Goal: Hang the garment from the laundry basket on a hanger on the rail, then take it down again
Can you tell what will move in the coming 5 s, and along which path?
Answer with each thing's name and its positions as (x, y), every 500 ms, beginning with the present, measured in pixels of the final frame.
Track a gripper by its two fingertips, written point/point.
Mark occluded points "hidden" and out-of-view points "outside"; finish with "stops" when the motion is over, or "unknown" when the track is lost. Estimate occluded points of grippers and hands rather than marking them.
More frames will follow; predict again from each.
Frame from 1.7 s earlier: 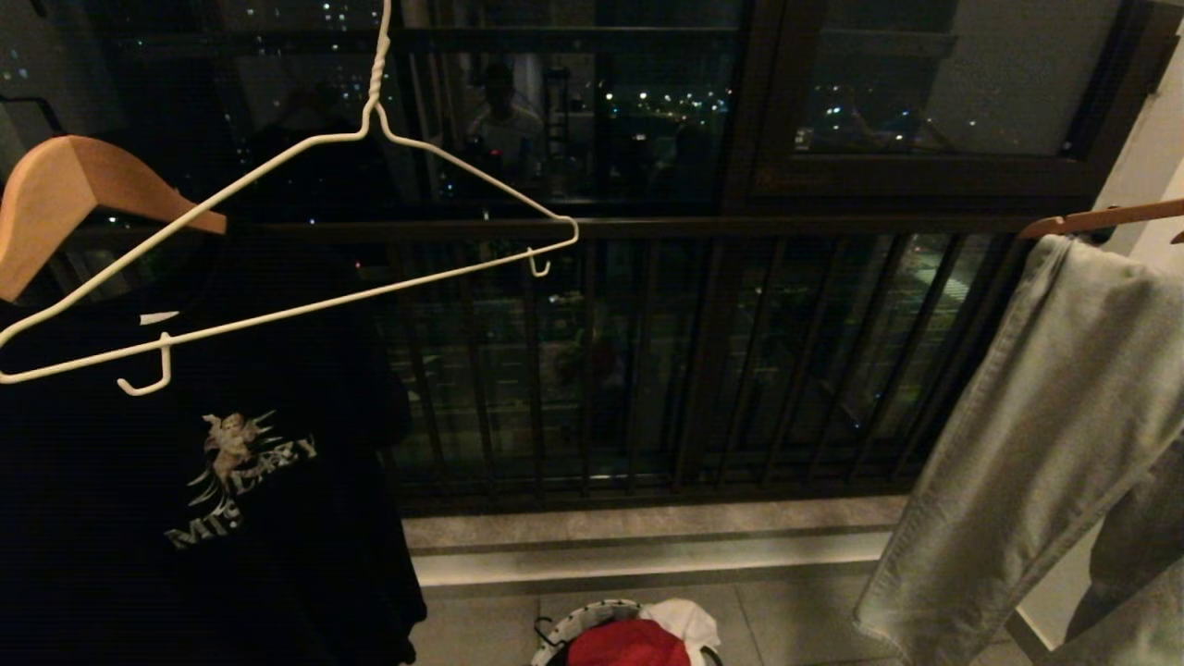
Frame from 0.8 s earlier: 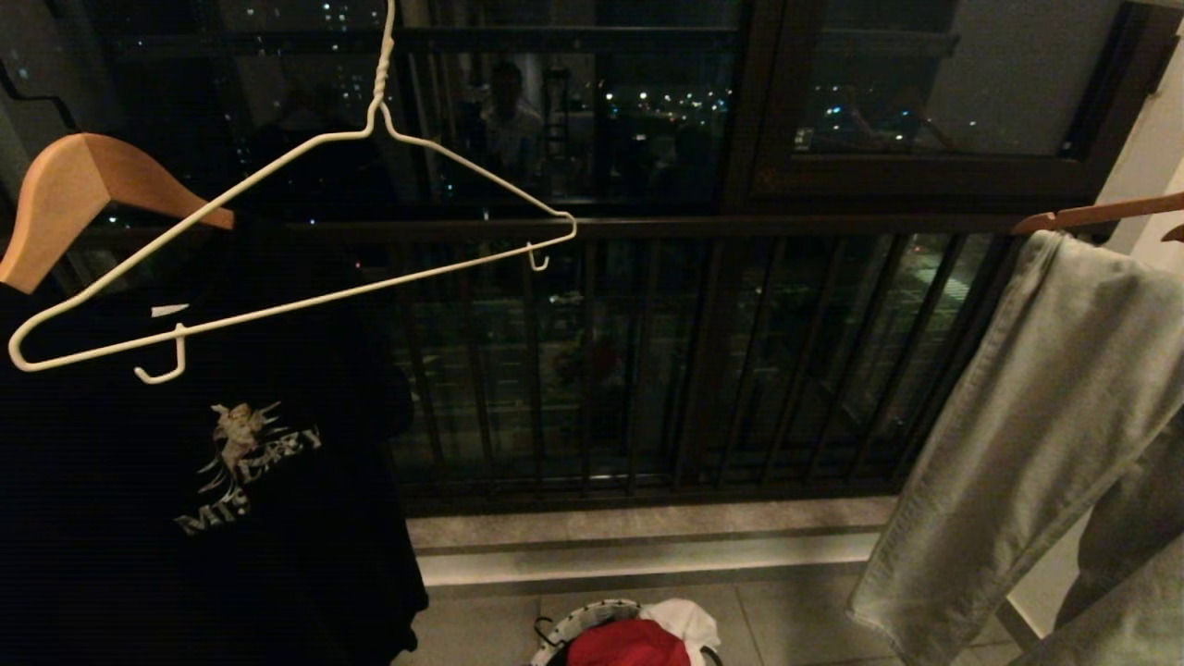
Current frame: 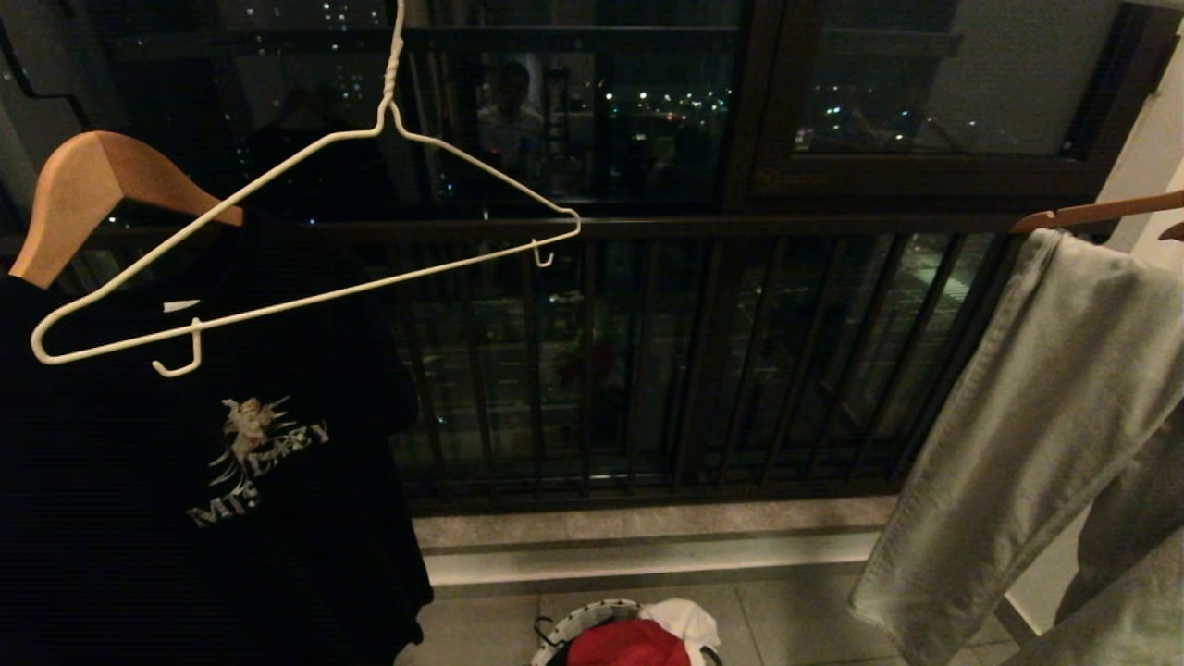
white wire hanger: (350, 216) (343, 219) (336, 221) (334, 220) (339, 218) (347, 216) (348, 217) (342, 221) (332, 225) stops
robot's left gripper: outside (70, 188)/(75, 190) (100, 164)/(155, 182) (147, 197)/(243, 229) (182, 259)/(285, 299) (207, 276)/(308, 331) (225, 277)/(320, 344) (237, 286)/(328, 362) (215, 313)/(311, 400) (238, 321)/(339, 399) (246, 325)/(348, 401)

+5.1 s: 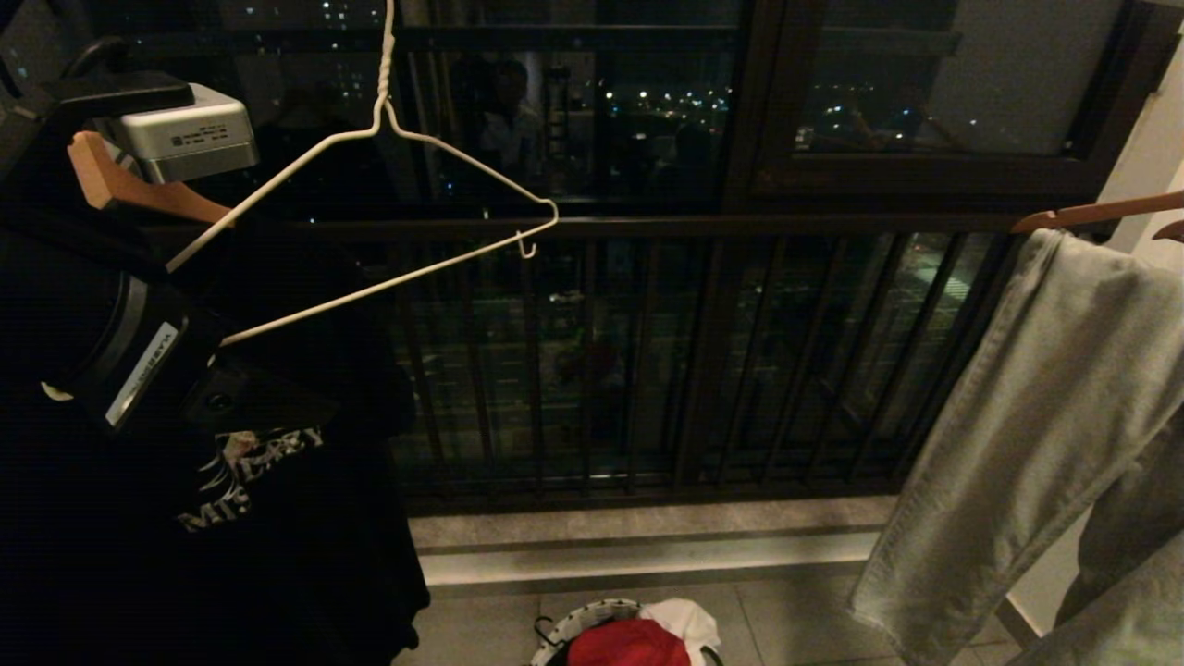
white wire hanger: (337, 228) (347, 228) (375, 228) (401, 227) (389, 213) (377, 199) (375, 185) (387, 173) (411, 167) (455, 151) (445, 245)
robot's left gripper: (247, 325)/(348, 401) (259, 324)/(348, 390) (293, 349)/(312, 363) (294, 346)/(311, 359) (281, 324)/(299, 336) (279, 298)/(298, 309) (289, 270)/(309, 280) (295, 244)/(316, 253) (320, 231)/(340, 240) (340, 214)/(349, 217) (348, 279)/(356, 283)

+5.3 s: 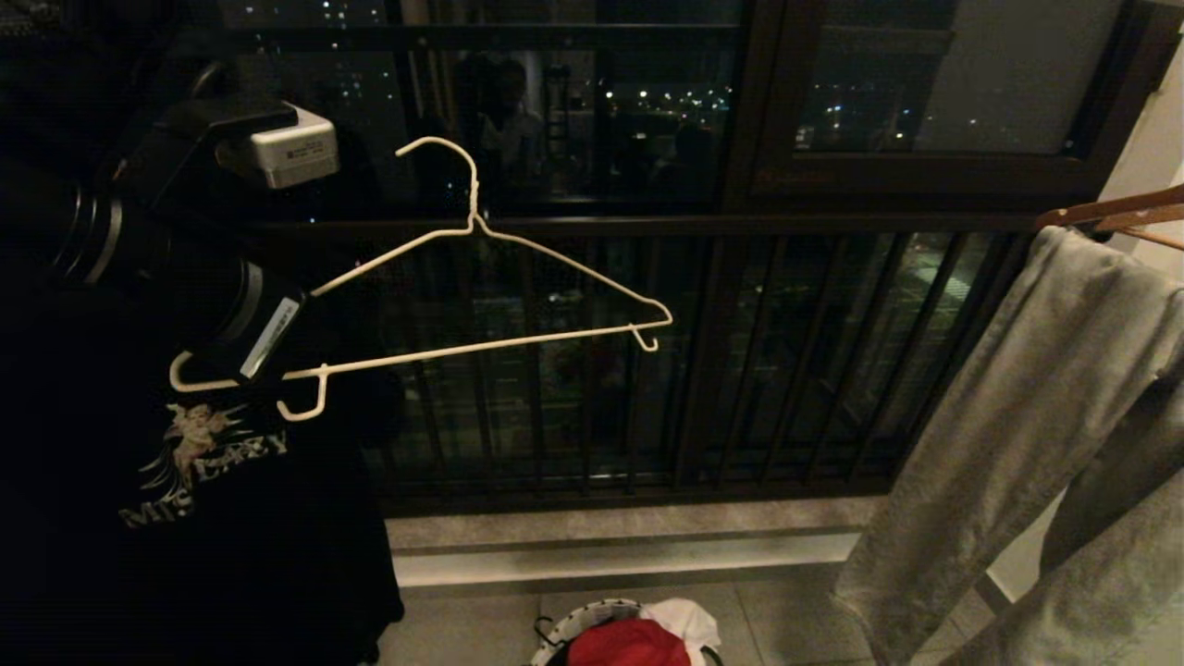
white wire hanger: (440, 296) (426, 362) (426, 420) (448, 454) (464, 471) (468, 471) (465, 452) (460, 438) (458, 432) stops
red shirt: (629, 657) (629, 657) (629, 657) (629, 657) (629, 657) (629, 657) (629, 657) (629, 656) (630, 653) (634, 645) (639, 633)
robot's left gripper: (338, 329)/(345, 333) (309, 397)/(317, 401) (294, 484)/(301, 489) (314, 535)/(321, 541) (342, 533)/(348, 540) (373, 527)/(379, 533) (380, 520)/(385, 525) (360, 499)/(366, 504) (355, 494)/(362, 499) stops

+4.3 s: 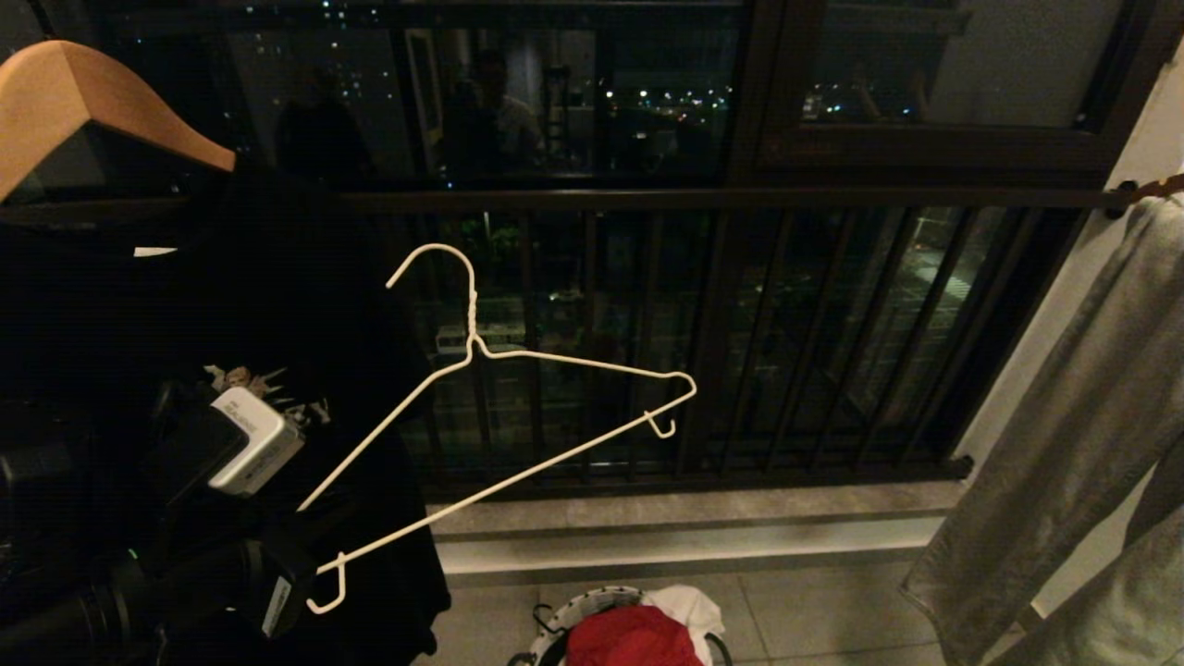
white wire hanger: (461, 427) (461, 427) (462, 426) (462, 425) (462, 424) (462, 425) (456, 417) (446, 426) (438, 437) (435, 440) (434, 427)
red shirt: (633, 649) (637, 637) (642, 626) (646, 612) (651, 589) (651, 585) stops
robot's left gripper: (356, 488)/(362, 493) (357, 487)/(364, 492) (358, 487)/(364, 492) (358, 486)/(364, 491) (360, 485)/(366, 490) (358, 496)/(365, 501) (357, 482)/(363, 486) (347, 497)/(354, 502) (342, 501)/(348, 505) (336, 509)/(343, 514) (337, 509)/(343, 513)

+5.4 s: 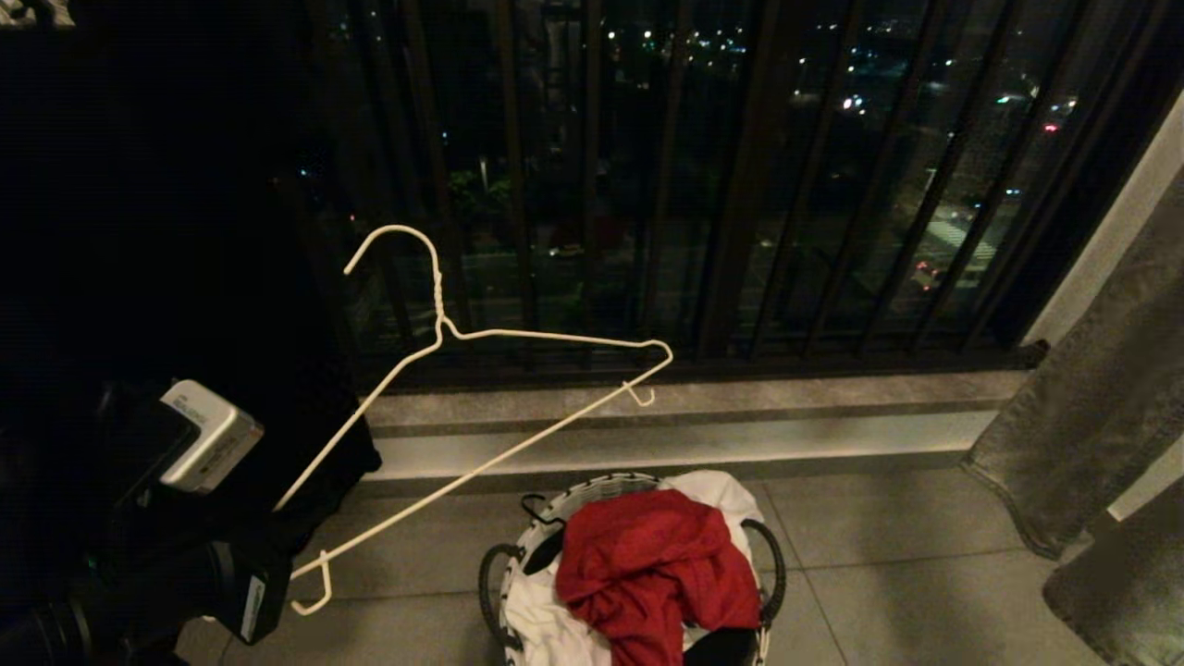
white wire hanger: (433, 411) (433, 395) (433, 379) (433, 371) (424, 344) (410, 320) (405, 309) (404, 285) (403, 262) stops
red shirt: (655, 568) (658, 556) (660, 544) (664, 536) stops
robot's left gripper: (336, 488)/(343, 493) (335, 472)/(342, 476) (336, 461)/(344, 465) (341, 453)/(348, 458) (332, 441)/(339, 445) (322, 413)/(329, 416) (317, 388)/(325, 391) (316, 360)/(324, 364) stops
robot's right gripper: outside outside outside outside outside (1068, 623)/(1069, 622) (821, 534)/(829, 531) (730, 494)/(778, 498) (700, 500)/(766, 503) (721, 510)/(752, 511) (768, 555)/(769, 555)

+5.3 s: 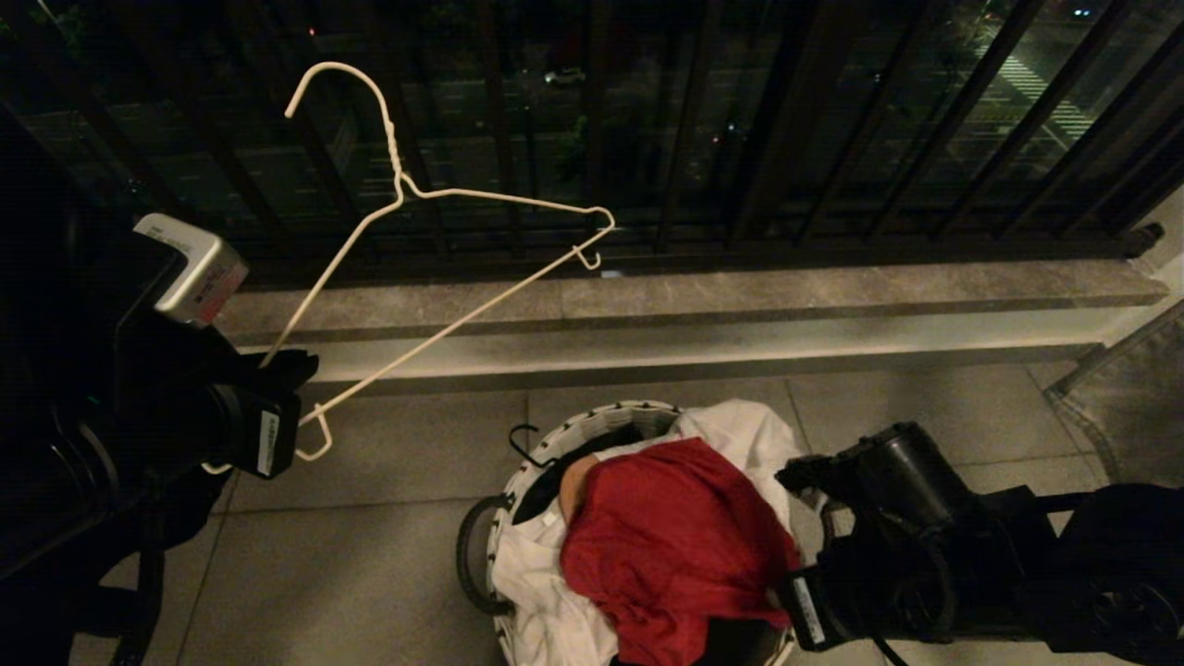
white wire hanger: (401, 265) (392, 260) (382, 254) (369, 250) (358, 238) (347, 227) (334, 212) (307, 198) (308, 196) (318, 202) (328, 208)
red shirt: (675, 542) (675, 545) (674, 544) (683, 533) (717, 488) (746, 443) (721, 472) (702, 476) (697, 501) (709, 521) (735, 520)
robot's left gripper: (316, 353)/(324, 356) (317, 353)/(325, 357) (297, 341)/(306, 344) (279, 348)/(288, 351) (262, 336)/(272, 340) (255, 330)/(266, 333) (248, 318)/(258, 321) (215, 311)/(227, 314) (218, 309)/(229, 312) (231, 316)/(241, 318) (251, 319)/(261, 322)
robot's right gripper: (790, 604)/(791, 603) outside/(815, 664) (791, 610)/(793, 609) (776, 497)/(778, 497) (839, 346)/(841, 346) (914, 218)/(916, 218) (836, 305)/(838, 305) (769, 235)/(770, 236) (806, 400)/(808, 399) (870, 482)/(871, 482) (978, 496)/(980, 496)

